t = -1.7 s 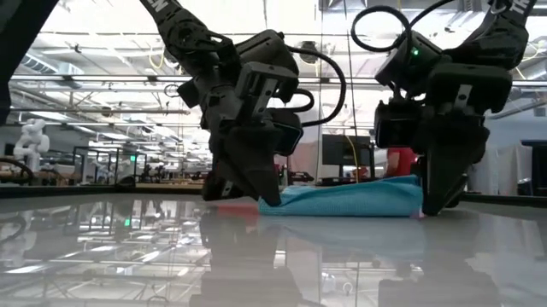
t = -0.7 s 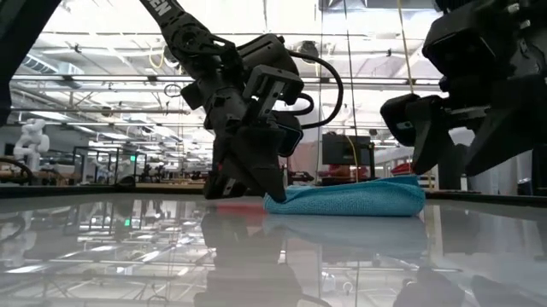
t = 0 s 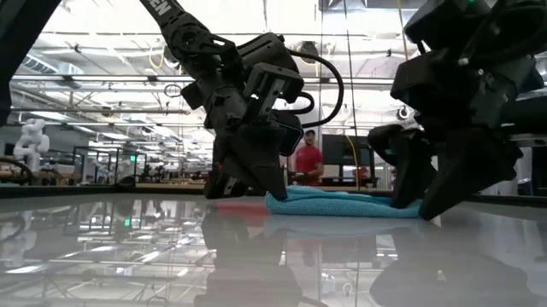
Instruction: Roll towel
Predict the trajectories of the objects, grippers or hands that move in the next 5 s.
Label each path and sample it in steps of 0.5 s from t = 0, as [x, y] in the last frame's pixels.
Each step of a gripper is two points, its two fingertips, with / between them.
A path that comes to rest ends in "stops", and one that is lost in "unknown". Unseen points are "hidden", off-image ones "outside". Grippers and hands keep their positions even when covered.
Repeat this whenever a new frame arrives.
robot's left gripper: [279, 197]/[280, 196] [275, 199]/[280, 190] [281, 157]/[288, 133] [277, 130]/[265, 114] [300, 177]/[294, 177] [282, 194]/[272, 194] [283, 215]/[277, 217] [278, 217]/[277, 217] [279, 213]/[278, 212] [279, 194]/[279, 194] [283, 183]/[282, 182]
robot's right gripper: [420, 215]/[396, 210] [413, 209]/[385, 204] [409, 208]/[385, 205] [404, 206]/[384, 208] [402, 204]/[384, 209] [400, 204]/[382, 208] [399, 197]/[382, 206] [435, 185]/[414, 191] [437, 158]/[403, 161] [420, 201]/[392, 195] [415, 173]/[383, 171]

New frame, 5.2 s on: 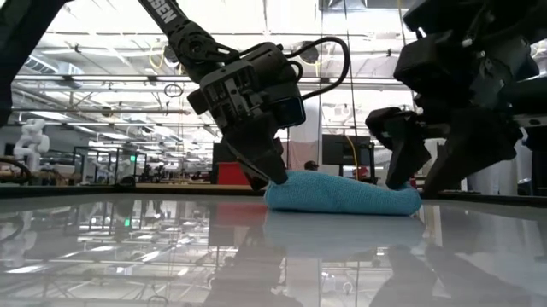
blue towel: [340, 195] [338, 193] [337, 192] [336, 190] [335, 188] [335, 190] [349, 187] [347, 194] [354, 197] [361, 198] [368, 199]
robot's left gripper: [282, 180]/[282, 180] [282, 173]/[282, 173] [282, 169]/[282, 169] [281, 167]/[281, 167] [286, 161]/[286, 160] [280, 165]/[280, 164] [262, 168]/[262, 167] [264, 172]/[264, 171] [268, 186]/[268, 186] [276, 187]/[276, 187] [279, 199]/[279, 199]
robot's right gripper: [421, 188]/[389, 184] [410, 200]/[384, 193] [408, 192]/[381, 187] [418, 198]/[390, 192] [404, 212]/[384, 204] [406, 220]/[405, 220] [440, 204]/[439, 205] [488, 193]/[477, 205] [473, 182]/[449, 201] [504, 120]/[455, 134] [512, 139]/[451, 141]

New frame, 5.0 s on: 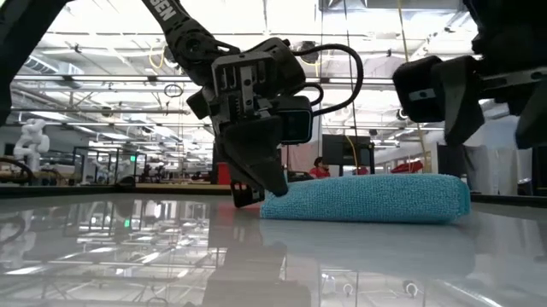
robot's left gripper: [279, 199]/[279, 199] [277, 206]/[277, 203] [276, 201]/[276, 193] [269, 165]/[256, 152] [292, 159]/[274, 161] [295, 195]/[273, 201] [292, 209]/[282, 214] [297, 201]/[297, 201] [302, 188]/[302, 188] [302, 183]/[302, 183] [302, 183]/[302, 182]
robot's right gripper: [512, 139]/[451, 141] [458, 194]/[414, 187] [459, 219]/[420, 212] [461, 220]/[423, 215] [460, 220]/[423, 215] [453, 219]/[419, 214] [451, 217]/[418, 213] [493, 182]/[436, 178] [452, 189]/[427, 179] [462, 200]/[431, 186] [448, 220]/[435, 212]

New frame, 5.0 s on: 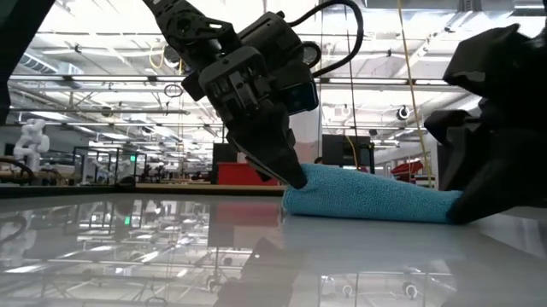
blue towel: [372, 195] [369, 196] [357, 202] [356, 201] [360, 201] [365, 200] [366, 200] [367, 200] [367, 201] [377, 197] [371, 193]
robot's left gripper: [302, 183]/[302, 182] [295, 182]/[295, 181] [275, 201]/[275, 200] [266, 226]/[267, 224] [259, 217]/[260, 210] [263, 184]/[261, 163] [279, 166]/[258, 166] [296, 184]/[277, 190] [289, 215]/[269, 221] [288, 210]/[287, 210] [288, 195]/[287, 194]
robot's right gripper: [448, 220]/[435, 212] [450, 229]/[450, 230] [429, 223]/[429, 223] [427, 221]/[427, 223] [445, 225]/[445, 227] [454, 225]/[455, 227] [453, 222]/[453, 224] [453, 222]/[453, 224] [447, 221]/[447, 223] [450, 179]/[445, 195] [474, 118]/[440, 140]

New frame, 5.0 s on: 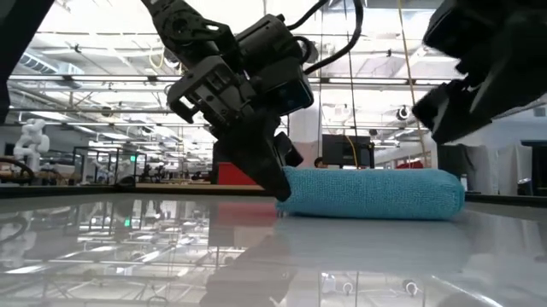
blue towel: [371, 193] [371, 193] [371, 194] [370, 196] [366, 197] [374, 196] [411, 201] [426, 203] stops
robot's left gripper: [288, 195]/[287, 194] [276, 217]/[276, 216] [285, 204]/[285, 203] [288, 202]/[287, 201] [286, 199]/[285, 198] [278, 188]/[277, 186] [281, 201]/[279, 194] [301, 188]/[291, 167] [312, 163]/[280, 148] [324, 159]/[303, 173] [344, 162]/[317, 171]
robot's right gripper: [474, 118]/[440, 140] [469, 165]/[429, 164] [453, 163]/[415, 154] [456, 192]/[422, 177] [443, 221]/[420, 206] [454, 226]/[452, 226] [494, 217]/[493, 217] [535, 228]/[534, 229] [521, 224]/[520, 225] stops

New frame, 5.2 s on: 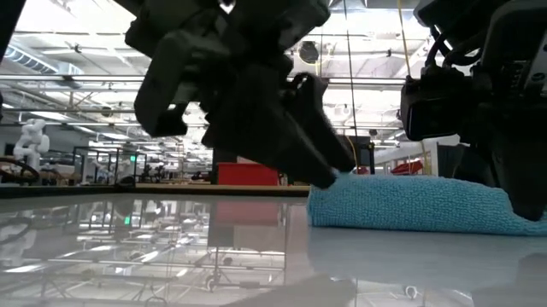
blue towel: [426, 205] [429, 210] [423, 203] [417, 195] [416, 191] [415, 191] [408, 194] [401, 196] [388, 199] [395, 201] [419, 200]
robot's left gripper: [349, 167]/[327, 182] [342, 209]/[315, 230] [337, 214]/[333, 216] [312, 195]/[310, 193] [298, 205]/[298, 202] [308, 209]/[307, 206] [297, 217]/[297, 214] [300, 222]/[301, 220] [290, 236]/[290, 233] [277, 231]/[277, 225] [261, 213]/[254, 195]
robot's right gripper: [516, 223]/[516, 224] [515, 223]/[515, 224] [510, 218]/[509, 219] [527, 206]/[525, 211] [531, 113]/[510, 138] outside/[517, 135] outside/[499, 152] outside/[491, 213] [501, 223]/[462, 212] [501, 231]/[497, 230] outside

